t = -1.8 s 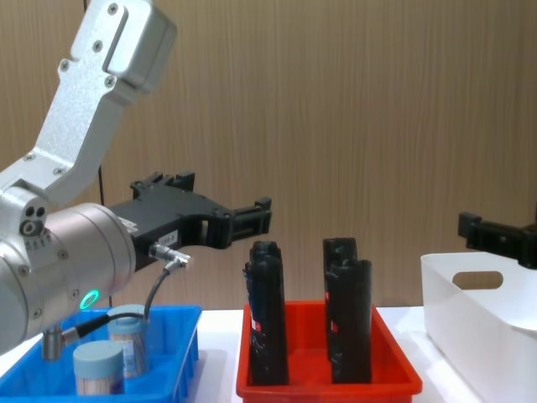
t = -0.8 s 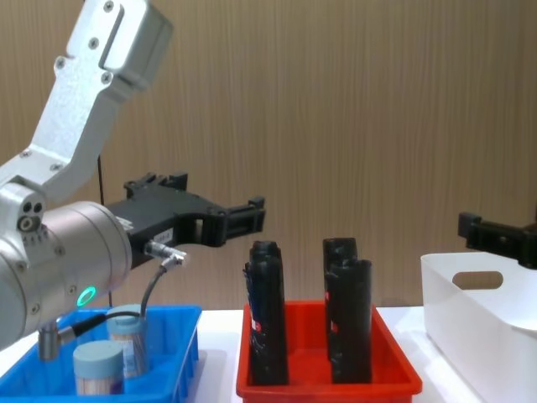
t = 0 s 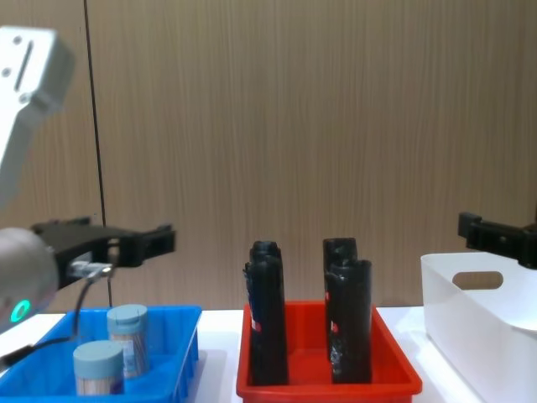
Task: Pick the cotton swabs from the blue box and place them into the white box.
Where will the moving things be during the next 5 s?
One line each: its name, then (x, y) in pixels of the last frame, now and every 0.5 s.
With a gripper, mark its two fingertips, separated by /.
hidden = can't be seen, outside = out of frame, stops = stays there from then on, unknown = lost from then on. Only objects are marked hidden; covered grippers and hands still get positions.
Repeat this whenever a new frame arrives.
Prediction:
clear cotton swab jar with light blue lid: (99, 378) (99, 378) (99, 378) (99, 378) (100, 377) (99, 372) (97, 360) (134, 290) (170, 220) (225, 167) (263, 134)
left gripper: (167, 234)/(84, 225) (144, 268)/(66, 264) (126, 302)/(55, 301) (131, 329)/(67, 327) (133, 346)/(74, 343) (131, 352)/(80, 348) (123, 342)/(81, 338) (156, 270)/(113, 265) (188, 197)/(145, 192) (240, 142)/(193, 140) (276, 106)/(227, 108)

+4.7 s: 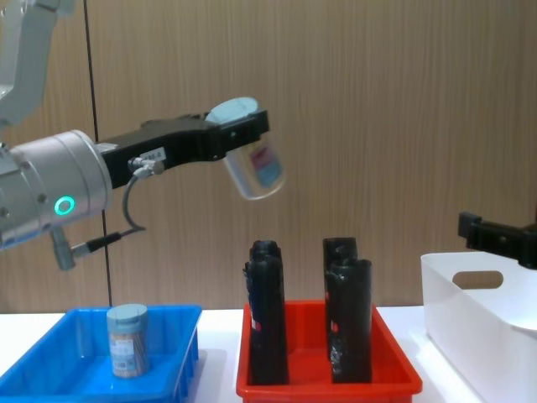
clear cotton swab jar with light blue lid: (246, 149) (274, 124) (290, 112) (306, 101) (309, 101) (308, 104) stops
left gripper: (260, 123)/(212, 123) (286, 96)/(237, 98) (298, 82)/(250, 88) (311, 69)/(263, 77) (310, 67)/(265, 77) (306, 70)/(263, 80) stops
right gripper: (467, 224)/(535, 211) (467, 224)/(535, 211) (467, 224)/(535, 211) (467, 224)/(535, 211) (467, 224)/(535, 211) (467, 224)/(535, 211) (462, 222)/(534, 207) (451, 214)/(522, 196) (429, 181)/(495, 156) (393, 165)/(459, 134) (360, 164)/(427, 129)

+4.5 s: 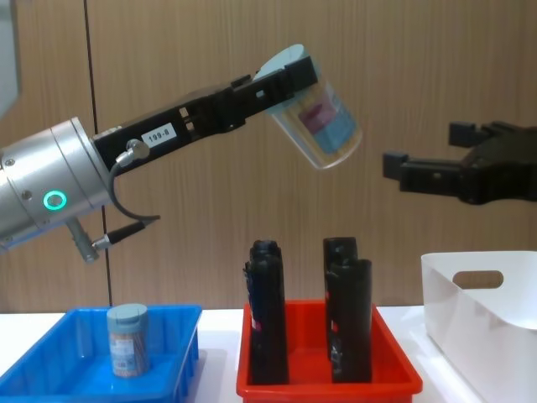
clear cotton swab jar with light blue lid: (307, 107) (307, 107) (307, 107) (307, 107) (307, 107) (307, 107) (304, 108) (300, 104) (300, 97) (301, 98) (319, 119)
right gripper: (393, 165)/(459, 134) (360, 164)/(427, 129) (328, 163)/(394, 124) (313, 148)/(379, 108) (298, 145)/(363, 103) (292, 149)/(356, 106) (292, 143)/(345, 109) (291, 136)/(341, 105) (290, 127)/(340, 96) (289, 125)/(340, 94) (306, 144)/(355, 114)

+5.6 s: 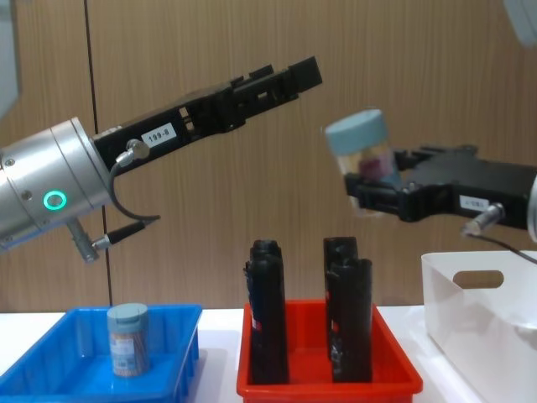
clear cotton swab jar with light blue lid: (366, 163) (426, 185) (485, 207) (521, 220) hidden hidden hidden hidden hidden hidden hidden
left gripper: (309, 73)/(263, 78) (309, 73)/(263, 78) (309, 73)/(263, 78) (309, 73)/(263, 78) (309, 73)/(263, 78) (309, 73)/(263, 78) (310, 77)/(264, 81) (314, 101)/(265, 101) (317, 143)/(259, 137) (310, 173)/(245, 161) (298, 197)/(227, 179)
right gripper: (353, 185)/(400, 160) (412, 204)/(453, 184) (471, 223)/(505, 207) (508, 243)/(535, 231) (514, 264)/(535, 258) (516, 266)/(535, 260) (517, 267)/(535, 260) (512, 264)/(535, 258) (501, 260)/(535, 252) (488, 251)/(535, 242) (476, 241)/(535, 229)

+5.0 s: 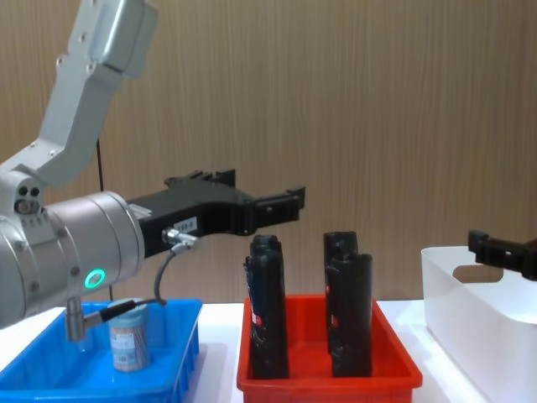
left gripper: (298, 197)/(227, 179) (277, 207)/(201, 182) (265, 207)/(188, 181) stops
right gripper: (476, 241)/(535, 229) (467, 226)/(535, 212) (467, 224)/(535, 211) (466, 225)/(535, 211) (454, 237)/(523, 225) (437, 258)/(499, 249) (420, 260)/(475, 254) (406, 272)/(456, 266) (388, 295)/(436, 285) (364, 311)/(411, 299) (349, 304)/(394, 290)

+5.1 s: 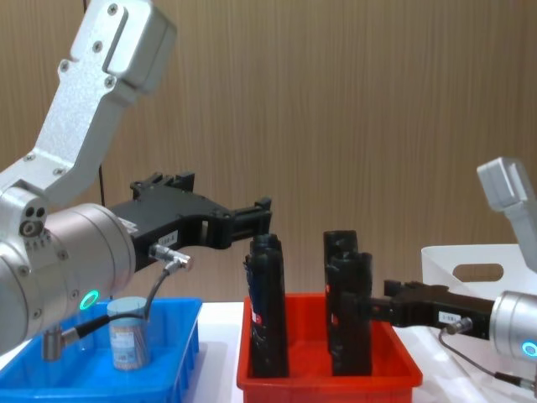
black garbage bag roll: (350, 316) (350, 316) (349, 315) (349, 305) (350, 296) (391, 243) (433, 191) (474, 139) (524, 212) (535, 296) (535, 300)
right gripper: (347, 302)/(391, 288) (333, 293)/(376, 279) (326, 287)/(363, 275) (330, 272)/(363, 260) (334, 256)/(362, 245) (377, 204)/(406, 194) (420, 152)/(449, 142) (463, 100)/(493, 91) (517, 134)/(535, 126) (532, 160)/(535, 153) (534, 166)/(535, 160)

